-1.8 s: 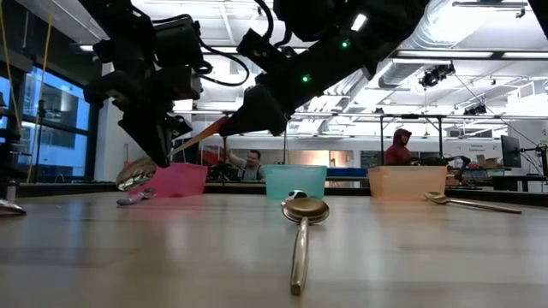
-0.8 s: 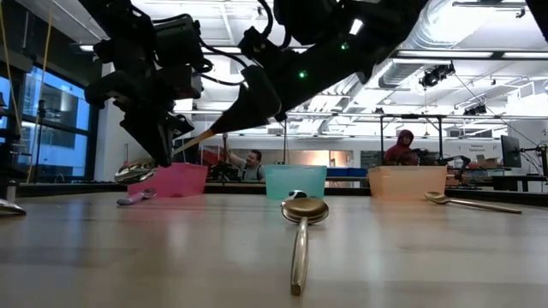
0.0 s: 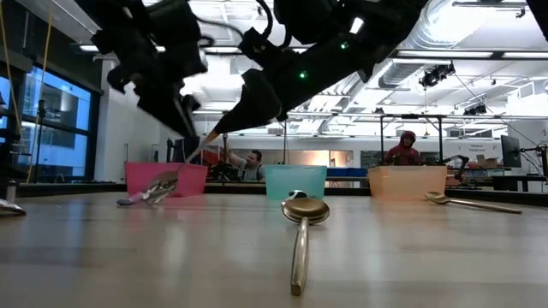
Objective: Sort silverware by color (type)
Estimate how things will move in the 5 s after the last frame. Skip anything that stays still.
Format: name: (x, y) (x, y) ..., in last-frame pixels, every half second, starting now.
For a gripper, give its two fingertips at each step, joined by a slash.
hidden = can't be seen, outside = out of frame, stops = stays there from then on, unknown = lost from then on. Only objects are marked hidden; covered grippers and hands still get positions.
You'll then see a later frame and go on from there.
orange-handled spoon: (181, 168) (225, 159) (271, 150) (294, 148) (297, 153) (300, 158) (301, 163) hidden hidden hidden hidden
robot's left gripper: (194, 141)/(189, 139) (208, 86)/(204, 82) (198, 75)/(193, 70) (198, 76)/(193, 71) (198, 76)/(193, 71) (198, 76)/(193, 71) (198, 77)/(193, 72) (198, 77)/(193, 72) (197, 83)/(192, 78) stops
robot's right gripper: (218, 129)/(218, 129) (266, 84)/(266, 84) (291, 109)/(291, 109) (298, 125)/(298, 125) (304, 131)/(304, 131) (302, 145)/(303, 145) (298, 154)/(303, 154) (300, 161)/(310, 160) (290, 135)/(292, 134) (314, 115)/(314, 115) (411, 141)/(411, 141)

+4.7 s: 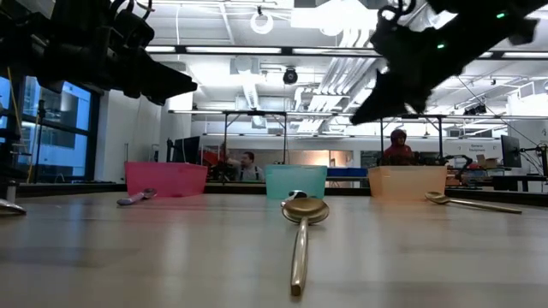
purple-handled spoon: hidden hidden hidden hidden (546, 228) (515, 204) (450, 173) (318, 141) (250, 83) (241, 62) (243, 53)
robot's left gripper: (196, 87)/(191, 82) (196, 87)/(191, 82) (196, 87)/(191, 82) (196, 87)/(191, 82) (196, 88)/(190, 83) (196, 88)/(191, 83) (196, 84)/(191, 79) (196, 85)/(190, 80) (195, 73)/(189, 68) (206, 74)/(196, 66) (253, 71)/(243, 59)
robot's right gripper: (349, 121)/(349, 121) (488, 124)/(488, 124) outside outside outside outside (424, 163)/(424, 163) (295, 126)/(295, 126) (236, 63)/(236, 63) (233, 25)/(233, 25) (233, 23)/(233, 23)

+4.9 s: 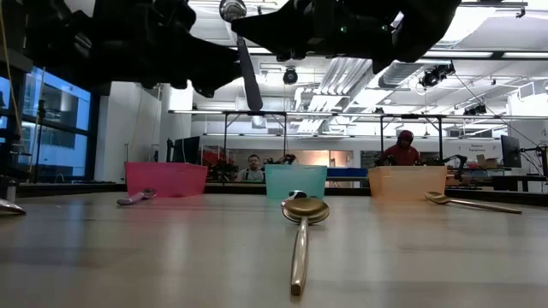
purple-handled spoon: (243, 53) (243, 53) (237, 62) (195, 99) (179, 137) (181, 160) hidden hidden hidden hidden hidden
gold spoon: (302, 235) (302, 235) (302, 235) (302, 235) (302, 235) (302, 235) (302, 235) (302, 235) (302, 235) (306, 239) (312, 245)
robot's left gripper: (248, 71)/(237, 59) (257, 67)/(254, 62) (248, 80)/(247, 79) (182, 113)/(183, 113) (172, 151)/(172, 152) (167, 172)/(169, 173) (176, 148)/(178, 149) (189, 122)/(189, 122) (176, 135)/(176, 134) stops
robot's right gripper: (233, 24)/(233, 24) (233, 23)/(233, 23) (234, 45)/(234, 45) (269, 68)/(271, 68) (277, 81)/(277, 81) (278, 82)/(278, 82) (286, 99)/(286, 99) (318, 129)/(318, 133) (309, 190)/(317, 197) (300, 201)/(305, 208) (293, 215)/(293, 215)

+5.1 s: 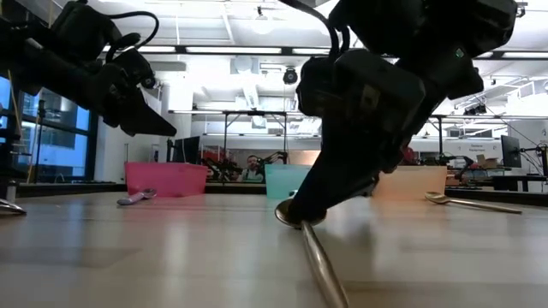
gold spoon: (313, 246) (350, 172) (390, 124) (395, 135) (394, 162) hidden hidden hidden hidden hidden hidden
robot's left gripper: (175, 133)/(175, 132) (177, 130)/(177, 129) (180, 126)/(179, 125) (179, 126)/(179, 125) (182, 120)/(182, 120) (183, 119)/(183, 118) (183, 119)/(183, 119) (182, 121)/(182, 120) (176, 129)/(175, 128) (132, 151)/(131, 150) (34, 141)/(33, 135)
robot's right gripper: (294, 213)/(294, 214) (329, 126)/(329, 126) (383, 90)/(383, 90) (383, 114)/(383, 114) (385, 144)/(385, 144) (384, 159)/(384, 159) (380, 156)/(380, 155) (320, 112)/(320, 112) (302, 68)/(302, 68) stops

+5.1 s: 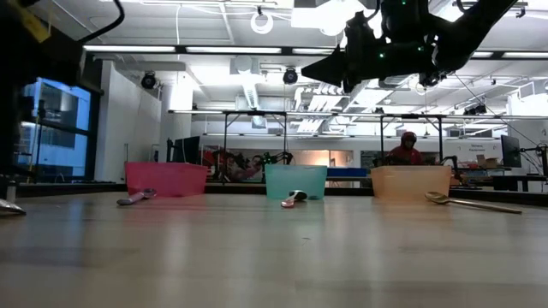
orange-handled spoon: (7, 208) (7, 208) (11, 207) (21, 203) (27, 198) (33, 192) (40, 186) (91, 164) (171, 130) (245, 110) (277, 128)
robot's left gripper: (10, 151)/(8, 144) outside outside (11, 194)/(1, 194) outside outside (8, 204)/(7, 204) (86, 143)/(86, 143) (203, 100)/(203, 100) (253, 101)/(253, 101) (289, 119)/(289, 119)

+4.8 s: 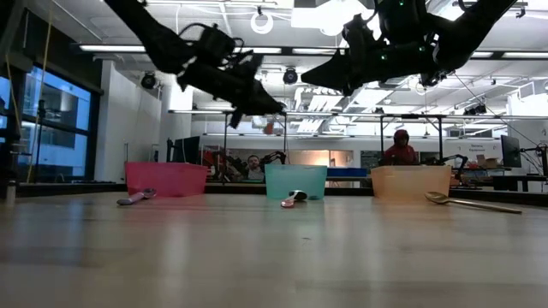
orange-handled spoon: (275, 119) (281, 141) (284, 157) (285, 159) (285, 167) hidden hidden hidden hidden hidden hidden
robot's left gripper: (280, 109)/(280, 109) (291, 139)/(291, 139) (287, 147)/(287, 147) (282, 154)/(283, 153) (277, 150)/(277, 150) (274, 152)/(276, 149) (266, 119)/(266, 119) (209, 106)/(209, 106) (133, 169)/(133, 169) (138, 180)/(143, 180) (136, 194)/(138, 196)

